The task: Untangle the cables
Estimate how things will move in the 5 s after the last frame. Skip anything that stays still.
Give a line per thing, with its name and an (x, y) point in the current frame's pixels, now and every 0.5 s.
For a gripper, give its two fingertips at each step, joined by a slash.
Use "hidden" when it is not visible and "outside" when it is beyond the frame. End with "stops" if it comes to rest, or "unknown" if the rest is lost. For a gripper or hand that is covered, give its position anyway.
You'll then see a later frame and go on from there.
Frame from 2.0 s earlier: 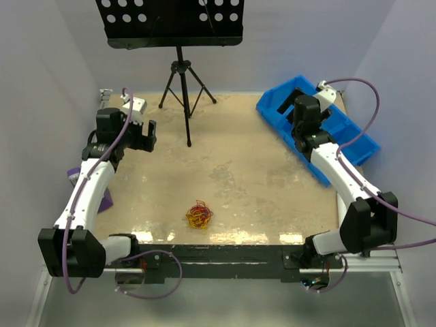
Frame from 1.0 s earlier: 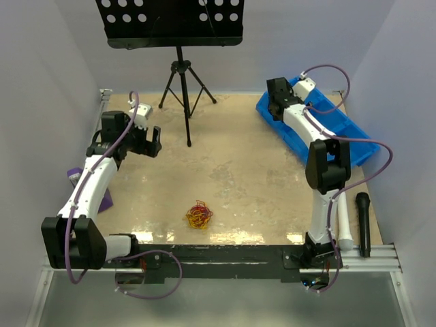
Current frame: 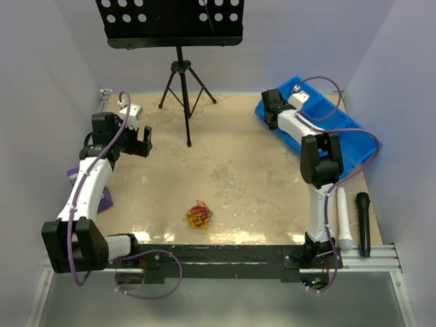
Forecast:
blue three-compartment bin: (317, 128) (305, 132) (278, 143) (268, 153) (254, 151) (252, 155) stops
red cable: (200, 213) (200, 213) (200, 213) (200, 213) (200, 213) (200, 213) (200, 213) (201, 209) (205, 196) (194, 201) (188, 201)
red cable: (200, 215) (200, 215) (200, 215) (200, 215) (200, 215) (200, 215) (200, 215) (201, 211) (206, 199) (193, 208) (187, 208)
yellow cable: (198, 217) (198, 217) (198, 217) (198, 217) (198, 217) (198, 217) (198, 217) (199, 214) (203, 201) (189, 204) (187, 202)
dark purple cable: (200, 215) (200, 215) (200, 215) (200, 215) (200, 215) (200, 215) (200, 215) (201, 211) (206, 200) (193, 208) (188, 207)
robot's left gripper: (129, 139)/(151, 146) (129, 141)/(151, 147) (128, 141)/(151, 148) (128, 142)/(151, 149) (138, 147)/(158, 157) (171, 173)/(181, 193) (193, 191)/(197, 212) (198, 203)/(199, 207) (200, 179)/(200, 179) (196, 180)/(196, 180) (191, 179)/(191, 179)
robot's right gripper: (290, 121)/(294, 124) (283, 125)/(287, 127) (254, 144)/(260, 146) (243, 163)/(248, 164) (229, 163)/(234, 163) (228, 160)/(244, 162) (231, 178)/(245, 179) (226, 191)/(240, 191) (220, 198)/(234, 197) (202, 196)/(216, 193) (187, 213)/(199, 208)

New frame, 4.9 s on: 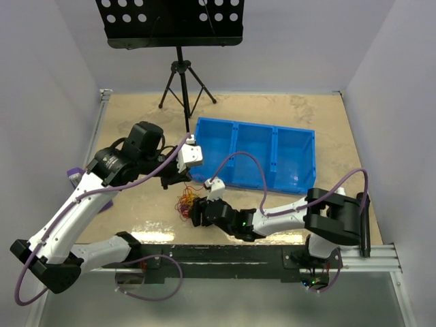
red cable: (189, 201) (188, 202) (188, 203) (184, 204) (175, 207) (167, 204) (171, 196) (182, 181) (138, 148) (113, 159) (118, 157)
red cable: (187, 208) (186, 209) (187, 212) (183, 212) (174, 214) (165, 209) (168, 201) (199, 214) (206, 218) (204, 222) (204, 222)
yellow cable: (187, 202) (185, 202) (185, 205) (181, 205) (171, 206) (167, 202) (176, 194) (204, 209) (212, 215) (214, 219) (216, 219)
dark purple cable: (188, 206) (187, 207) (187, 210) (183, 211) (174, 212) (166, 207) (172, 199) (201, 212) (208, 217) stops
robot's left gripper: (192, 179)/(192, 179) (190, 180)/(190, 180) (187, 184)/(187, 184) (187, 186)/(187, 186) (185, 187)/(185, 187) (182, 189)/(182, 189) (181, 182)/(181, 182) (143, 117)/(143, 117) (36, 50)/(36, 50) outside outside
robot's right gripper: (189, 212)/(202, 207) (191, 206)/(191, 206) (197, 210)/(204, 208) (191, 208)/(198, 206) (177, 209)/(188, 204) (169, 209)/(177, 205) (176, 202)/(176, 202) (212, 224)/(212, 224) (219, 232)/(219, 232) (223, 234)/(223, 234) (223, 233)/(223, 233)

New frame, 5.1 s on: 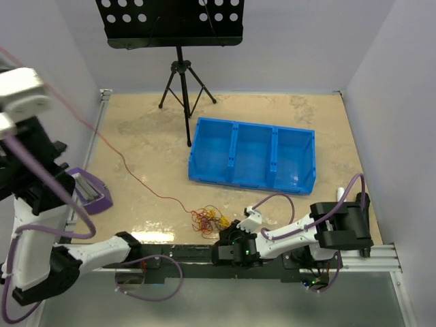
red cable: (119, 157) (185, 195) (188, 205) (191, 207) (188, 210) (189, 202) (185, 165) (156, 125) (162, 100) (192, 80) (194, 73)
red cable: (204, 222) (223, 220) (223, 220) (219, 220) (214, 221) (213, 215) (216, 219) stops
yellow cable: (216, 219) (231, 218) (231, 218) (226, 217) (221, 217) (221, 215) (226, 215) stops
dark purple cable: (210, 219) (227, 219) (227, 219) (222, 219) (217, 219) (217, 215) (222, 216) (223, 216) (225, 217) stops
robot's left gripper: outside (154, 147)/(154, 147) (172, 172)/(174, 188) (193, 194)/(190, 213) (197, 198)/(195, 208) (196, 188)/(196, 188) (178, 131)/(178, 131) (127, 65)/(127, 65) (142, 17)/(142, 17) outside outside
robot's right gripper: (223, 233)/(223, 233) (240, 232)/(240, 232) (238, 233)/(238, 233) (229, 233)/(229, 233) (224, 233)/(224, 233) (227, 233)/(227, 233) (227, 235)/(227, 235) (223, 235)/(223, 235) (225, 236)/(225, 236) stops

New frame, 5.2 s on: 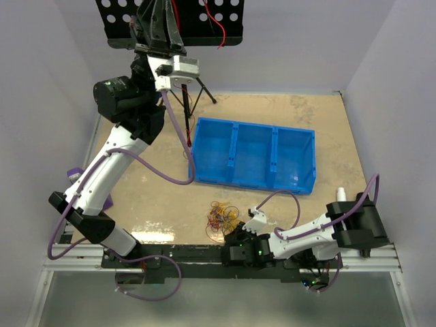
red cable: (194, 72) (194, 77) (205, 80) (210, 88) (214, 117) (213, 138) (212, 149) (214, 146) (220, 138) (227, 133) (214, 146)
robot's left gripper: outside outside outside outside (213, 55)/(213, 55) (204, 105)/(204, 105) (201, 128)/(201, 128) (218, 111)/(218, 111) (230, 106)/(230, 106) (243, 96)/(243, 96) (205, 121)/(205, 121)

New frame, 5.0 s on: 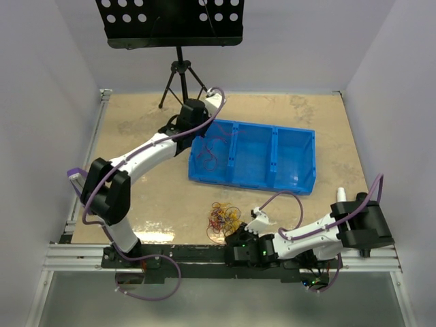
red cable: (214, 146) (212, 149) (213, 153) stops
red cable: (218, 221) (217, 221) (217, 221) (217, 221) (219, 221) (226, 222) (228, 225) (228, 226) (219, 221) (203, 212) (182, 201)
yellow cable: (228, 218) (226, 218) (225, 218) (226, 218) (228, 218) (236, 218) (237, 222) (238, 223) (228, 217) (210, 206) (186, 195)
dark purple cable: (228, 219) (227, 219) (227, 219) (227, 219) (229, 219) (234, 218) (236, 221) (236, 222) (227, 216) (208, 206) (185, 196)
robot's left gripper: (205, 121)/(205, 121) (199, 128)/(199, 128) (208, 138)/(208, 138) (205, 134)/(216, 145) (203, 120)/(219, 139) (210, 178)/(214, 198) (221, 190)/(221, 210) (229, 195)/(229, 211) (228, 204)/(228, 204) (204, 194)/(204, 194) (174, 181)/(174, 181)
robot's right gripper: (228, 239)/(228, 239) (225, 239)/(225, 239) (225, 239)/(225, 239) (225, 239)/(225, 239) (230, 238)/(230, 238) (230, 237)/(237, 239) (232, 237)/(239, 239) (243, 235)/(250, 238) (241, 227)/(246, 229) (234, 221)/(234, 221) (228, 203)/(235, 205)

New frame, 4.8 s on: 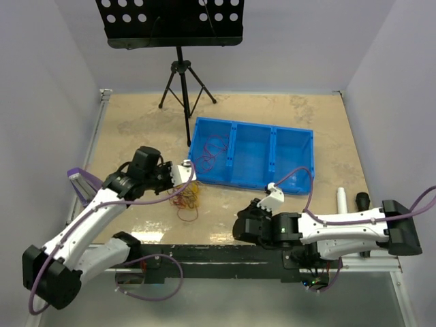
red cable: (183, 201) (179, 202) (179, 204) (181, 203) (157, 181) (126, 154) (166, 173) (157, 178) (173, 194) (175, 197) (168, 198)
yellow cable: (187, 195) (183, 197) (182, 197) (189, 196) (217, 192) (252, 188) (223, 194) (211, 208) (213, 216) stops
dark purple cable: (186, 196) (182, 198) (181, 198) (186, 197) (216, 191) (252, 184) (221, 192) (208, 210) (212, 216) stops
robot's left gripper: (174, 180)/(174, 180) (175, 186)/(175, 186) (172, 189)/(172, 189) (168, 185)/(168, 185) (129, 147)/(129, 147) (116, 144)/(116, 144) (133, 136)/(133, 136) (148, 153)/(148, 153) (155, 166)/(155, 166) (158, 171)/(158, 171) (159, 172)/(159, 172)
robot's right gripper: (240, 212)/(240, 212) (200, 199)/(209, 200) (189, 196)/(197, 196) (194, 197)/(194, 197) (231, 191)/(231, 191) (261, 185)/(261, 185) (230, 192)/(230, 192) (210, 202)/(221, 200) (186, 199)/(197, 195) (182, 198)/(192, 195) (175, 204)/(182, 201)

